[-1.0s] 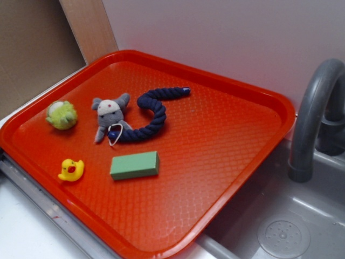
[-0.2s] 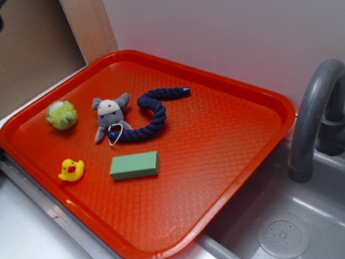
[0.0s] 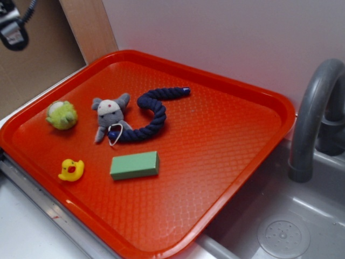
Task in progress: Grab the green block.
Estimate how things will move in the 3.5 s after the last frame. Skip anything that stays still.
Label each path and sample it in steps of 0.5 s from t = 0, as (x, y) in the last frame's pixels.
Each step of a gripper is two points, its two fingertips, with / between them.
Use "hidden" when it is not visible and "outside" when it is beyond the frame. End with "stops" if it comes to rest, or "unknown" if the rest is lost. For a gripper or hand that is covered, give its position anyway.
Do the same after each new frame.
green block: (135, 166) (135, 166) (135, 166) (136, 164) (137, 163) (130, 154) (85, 115) (39, 59)
robot's right gripper: (16, 24)/(25, 45) (90, 67)/(88, 99) (123, 118)/(121, 151) (134, 149)/(131, 182) (137, 159)/(135, 191) (143, 163)/(142, 187) (91, 118)/(99, 134) (30, 50)/(44, 58)

